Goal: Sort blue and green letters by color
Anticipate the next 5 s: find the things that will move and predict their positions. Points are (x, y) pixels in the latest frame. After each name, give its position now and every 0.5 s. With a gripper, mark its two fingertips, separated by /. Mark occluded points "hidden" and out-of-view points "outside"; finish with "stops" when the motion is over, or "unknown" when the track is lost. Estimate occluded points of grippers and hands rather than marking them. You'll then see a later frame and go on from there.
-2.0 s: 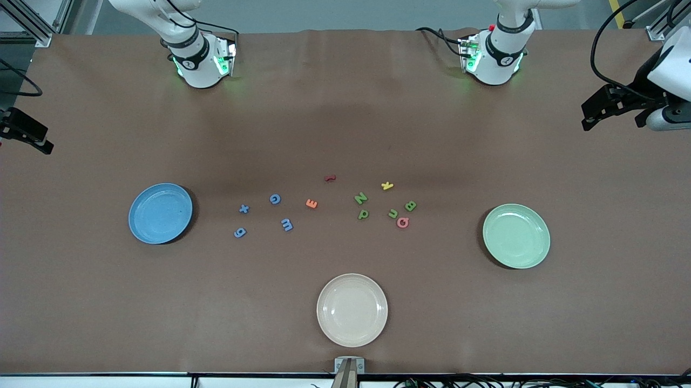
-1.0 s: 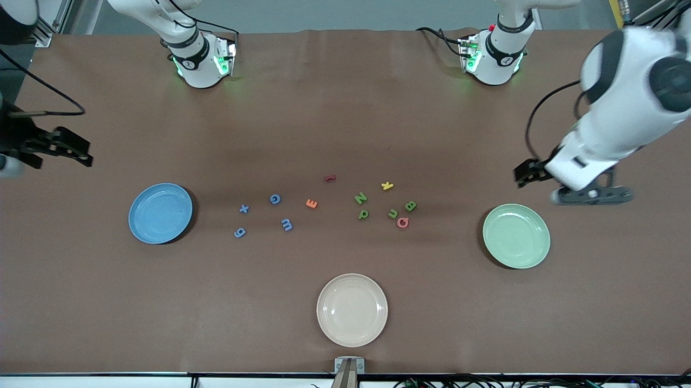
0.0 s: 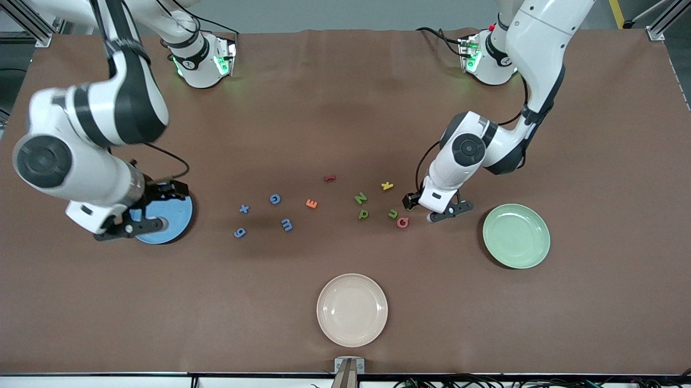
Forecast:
green letter B: (410, 206) (410, 206) hidden hidden hidden hidden hidden hidden (509, 235) stops
robot's left gripper: (409, 207)/(432, 199) (405, 211)/(421, 199) (402, 211)/(418, 200) (407, 211)/(416, 204) (418, 214)/(426, 208) (477, 230)/(487, 224) (509, 236)/(519, 231) (498, 238)/(525, 227) (422, 218)/(445, 203) (382, 213)/(396, 195) (388, 221)/(400, 204)
robot's right gripper: (144, 203)/(182, 196) (190, 225)/(221, 219) (215, 231)/(244, 225) (222, 238)/(246, 233) (225, 237)/(248, 233) (229, 236)/(249, 231) (233, 235)/(246, 232) (234, 234)/(245, 232) (192, 229)/(204, 226) (143, 227)/(154, 223) (146, 219)/(156, 215)

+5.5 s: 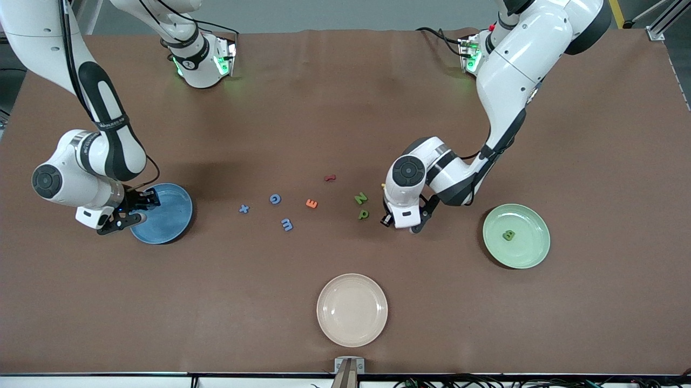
robot's left gripper: (389, 220)/(398, 207) (402, 223)/(407, 217) (474, 226)/(480, 220) (509, 223)/(517, 219) (495, 230)/(519, 216) (431, 222)/(457, 206) (396, 216)/(422, 203) (370, 209)/(393, 199) (359, 211)/(382, 201) (350, 213)/(372, 204) (350, 213)/(371, 204)
robot's right gripper: (147, 207)/(158, 203) (141, 208)/(162, 201) (157, 209)/(180, 202) (193, 206)/(217, 203) (230, 207)/(253, 208) (232, 211)/(254, 213) (236, 211)/(251, 212) (239, 211)/(249, 211) (240, 211)/(248, 211) (209, 215)/(217, 215) (171, 218)/(179, 216)

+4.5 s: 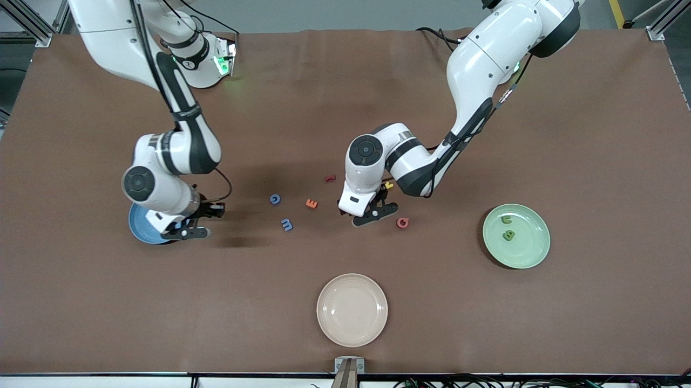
robot's left gripper: (350, 213)/(372, 204) (349, 213)/(371, 204) (356, 216)/(375, 206) (356, 211)/(373, 200) (357, 209)/(373, 197) (355, 203)/(368, 193) (358, 202)/(366, 196) (393, 207)/(402, 200) (480, 220)/(490, 215) (505, 223)/(514, 219) (491, 228)/(519, 218)
robot's right gripper: (211, 215)/(219, 214) (172, 218)/(179, 216) (166, 215)/(174, 213) (163, 215)/(177, 211) (166, 215)/(184, 211) (197, 206)/(215, 205) (241, 196)/(259, 199) (260, 192)/(285, 197) (267, 196)/(289, 201) (267, 196)/(284, 200) (268, 197)/(283, 200)

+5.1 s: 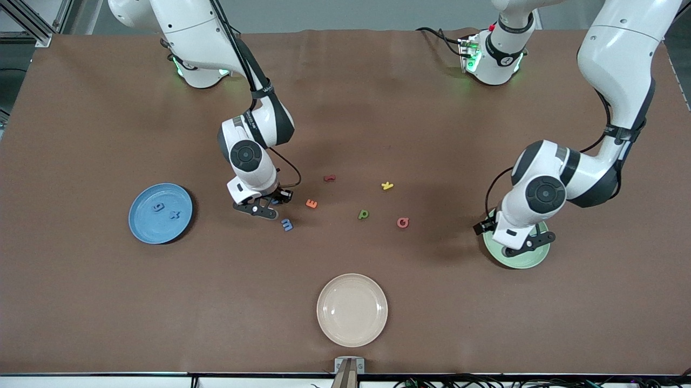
blue capital letter G: (274, 199) (274, 199) hidden hidden hidden (151, 226) (157, 229) (159, 230) hidden (159, 231) (159, 231)
robot's left gripper: (483, 229)/(511, 218) (442, 225)/(469, 213) (395, 216)/(422, 203) (371, 221)/(397, 209) (357, 216)/(383, 207) (355, 212)/(381, 211) (352, 210)/(377, 214) (355, 215)/(378, 220) stops
robot's right gripper: (269, 197)/(282, 200) (271, 199)/(281, 201) (263, 199)/(273, 201) (212, 208)/(223, 208) (160, 221)/(170, 218) (145, 227)/(156, 224) (148, 230)/(160, 226) (142, 232)/(169, 224) (175, 220)/(203, 217) (231, 205)/(258, 214) (261, 204)/(279, 224)

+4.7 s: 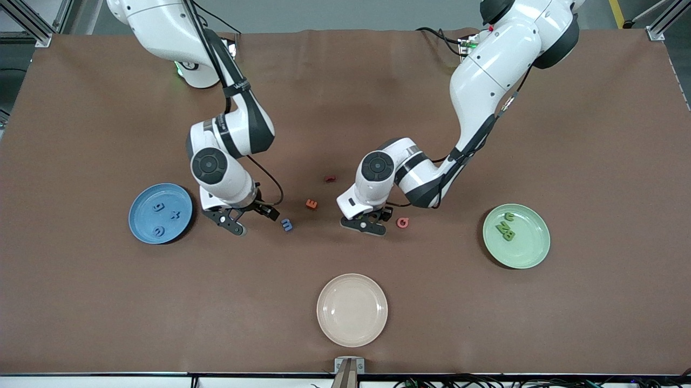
robot's left gripper: (355, 214)/(375, 219) (356, 214)/(373, 218) (360, 210)/(368, 211) (370, 214)/(379, 215) (432, 221)/(441, 220) (498, 215)/(507, 213) (516, 223)/(524, 220) (503, 227)/(511, 225) (501, 235)/(523, 228) (533, 238)/(570, 228) (542, 209)/(587, 199)
robot's right gripper: (248, 201)/(272, 215) (267, 205)/(285, 225) (275, 209)/(290, 226) (277, 215)/(291, 229) (278, 218)/(291, 232) (282, 220)/(291, 230) (283, 221)/(291, 230) (282, 219)/(291, 227) (236, 215)/(248, 220) (172, 221)/(185, 221) (159, 213)/(172, 212)

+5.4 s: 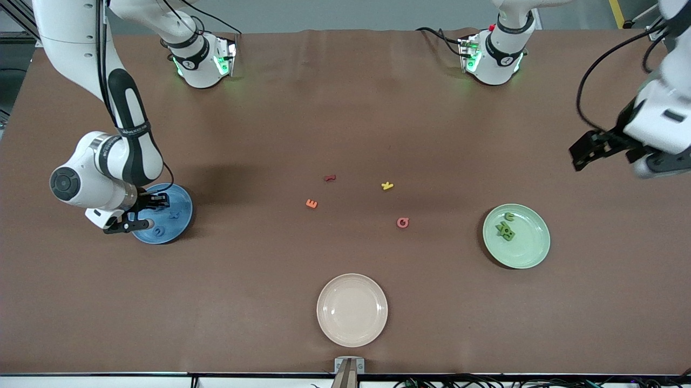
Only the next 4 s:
robot's left gripper: (577, 167)/(625, 160) (603, 140)/(650, 135) (606, 137)/(653, 132) (604, 139)/(650, 134) (600, 141)/(647, 136) (595, 142)/(641, 138) (594, 145)/(640, 141) stops
robot's right gripper: (156, 206)/(168, 204) (159, 206)/(171, 204) (161, 207)/(173, 205) (148, 206)/(174, 201) (107, 194)/(138, 190) (84, 177)/(122, 173) (83, 173)/(121, 168) (78, 173)/(116, 168) (75, 172)/(115, 167)

